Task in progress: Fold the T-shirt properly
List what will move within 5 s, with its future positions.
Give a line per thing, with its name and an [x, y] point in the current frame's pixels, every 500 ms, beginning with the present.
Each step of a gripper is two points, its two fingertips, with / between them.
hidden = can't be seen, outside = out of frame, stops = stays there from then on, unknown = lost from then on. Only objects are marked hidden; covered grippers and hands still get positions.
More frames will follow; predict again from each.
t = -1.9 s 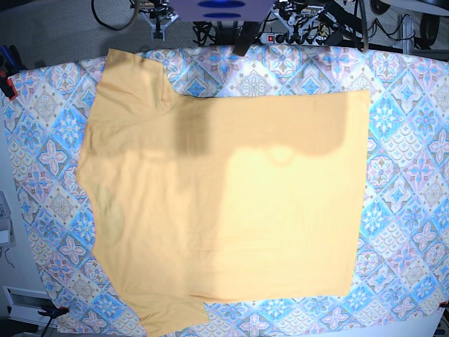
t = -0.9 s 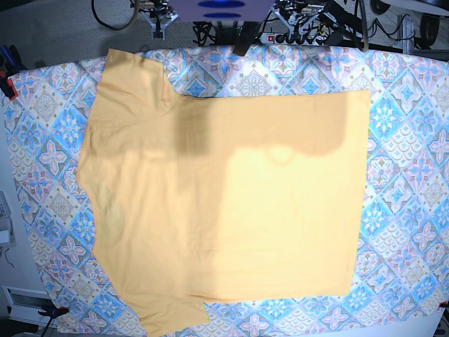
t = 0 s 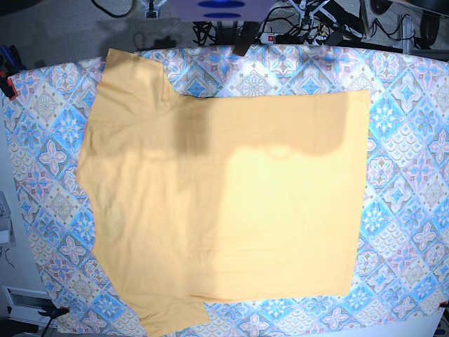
robot's left gripper: outside outside outside [330, 4]/[329, 4] [327, 18]/[326, 18] [348, 62]/[347, 61] [338, 84]/[337, 84] [350, 89]/[345, 93] [344, 86]/[340, 94] [348, 93]/[345, 101] [342, 99]/[340, 107]
robot's right gripper: outside outside outside outside outside [92, 11]/[92, 11] [82, 27]/[81, 27] [82, 29]/[82, 29] stops

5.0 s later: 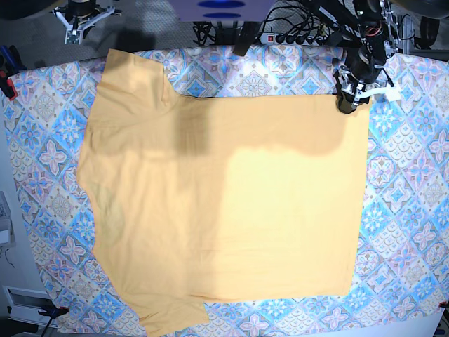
yellow T-shirt: [216, 194] [216, 194] [216, 194] [216, 194] [216, 194] [216, 194] [216, 194] [216, 194] [216, 193] [219, 188] [222, 183]
robot's left gripper: [342, 99]/[340, 107] [340, 101]/[340, 101] [339, 98]/[339, 98] [341, 97]/[341, 98] [342, 98]/[342, 98] [342, 98]/[342, 98] [342, 98]/[341, 98] [342, 98]/[342, 99] [342, 99]/[342, 99] [347, 93]/[347, 94] [350, 82]/[350, 83]
robot's right gripper: [83, 31]/[83, 31] [88, 34]/[88, 34] [116, 49]/[107, 49] [115, 52]/[107, 51] [106, 31]/[98, 31] [100, 48]/[91, 48] [104, 86]/[92, 85] [112, 76]/[100, 75] [123, 82]/[119, 82] [112, 71]/[111, 71] [110, 65]/[110, 65]

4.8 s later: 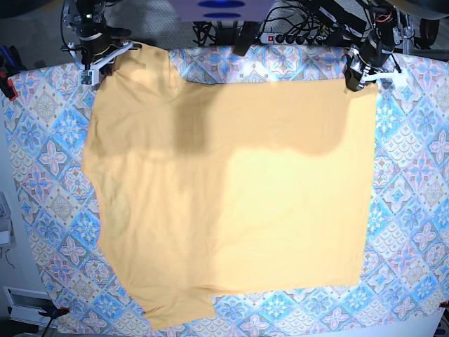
yellow T-shirt: [222, 183] [222, 184] [222, 203] [225, 217] [227, 223] stops
robot's left gripper: [350, 83]/[349, 83] [352, 102]/[352, 103] [356, 139]/[356, 139] [362, 177]/[361, 178] [363, 190]/[362, 190] [364, 193]/[364, 193] [364, 175]/[358, 187] [360, 147]/[356, 159] [356, 146]/[354, 158] [351, 158]/[351, 159] [351, 159]/[351, 159]
robot's right gripper: [111, 65]/[110, 65] [110, 89]/[109, 89] [103, 140]/[102, 140] [107, 173]/[107, 173] [111, 196]/[111, 195] [115, 198]/[115, 198] [114, 191]/[109, 189] [108, 169]/[102, 167] [108, 165]/[102, 164] [110, 149]/[104, 148] [107, 148]/[100, 141]

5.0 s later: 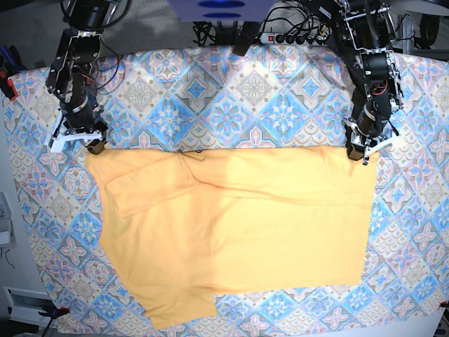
yellow T-shirt: [227, 223] [227, 223] [227, 222] [226, 220] [220, 190] [216, 166] [215, 144] [215, 142] stops
robot's left gripper: [351, 159]/[351, 159] [351, 158]/[350, 159] [350, 157]/[350, 158] [350, 150]/[350, 150] [351, 118]/[351, 118] [351, 94]/[351, 94] [349, 63]/[348, 64] [343, 57]/[341, 60] [352, 58]/[350, 67] [356, 55]/[352, 64] [368, 72]/[366, 81]
robot's right gripper: [107, 148]/[100, 141] [114, 152]/[110, 144] [118, 165]/[115, 156] [116, 150]/[116, 149] [105, 118]/[105, 117] [96, 90]/[95, 89] [92, 75]/[92, 74] [86, 73]/[84, 70] [70, 70]/[68, 65] [54, 70]/[52, 65] [50, 78]/[48, 73]

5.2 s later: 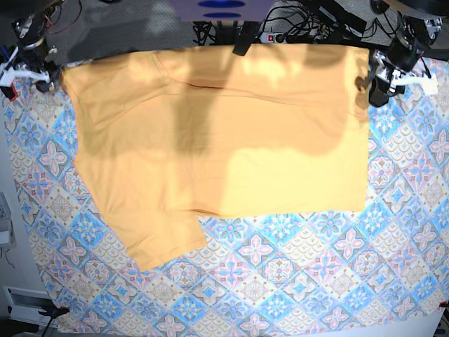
robot's left gripper: [375, 98]/[371, 105] [387, 157]/[379, 164] [383, 186]/[376, 194] [376, 187]/[368, 195] [370, 182]/[363, 190] [354, 186]/[349, 190] [351, 179]/[350, 179] [358, 174]/[357, 174] [360, 167]/[360, 168] stops
robot's right gripper: [57, 92]/[54, 86] [92, 148]/[86, 144] [105, 161]/[98, 158] [109, 162]/[102, 159] [108, 162]/[102, 159] [108, 162]/[102, 159] [108, 168]/[101, 165] [98, 199]/[91, 197] [109, 202]/[101, 202] [109, 197]/[93, 197] [119, 191]/[109, 191]

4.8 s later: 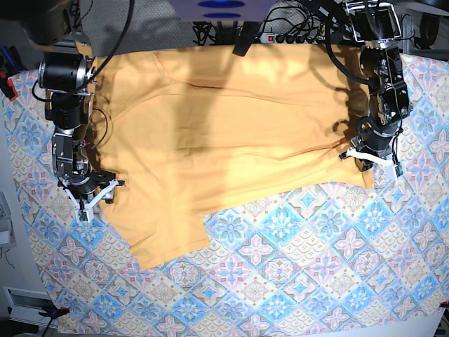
yellow T-shirt: [210, 133] [210, 133] [211, 127] [211, 119] [210, 111] [209, 107] [207, 105] stops
robot's left gripper: [360, 165]/[359, 165] [360, 164]/[359, 165] [361, 161]/[360, 162] [360, 146]/[359, 146] [374, 125]/[373, 125] [374, 116]/[373, 116] [368, 93]/[367, 93] [367, 94]/[363, 96] stops
robot's right gripper: [113, 192]/[97, 192] [115, 191]/[114, 191] [98, 195]/[97, 195] [87, 167]/[86, 167] [82, 159]/[81, 159] [79, 145]/[78, 145] [85, 143]/[84, 143] [69, 140]/[64, 140] [91, 160]/[85, 161] [113, 188]/[102, 188] [129, 190]/[118, 191]

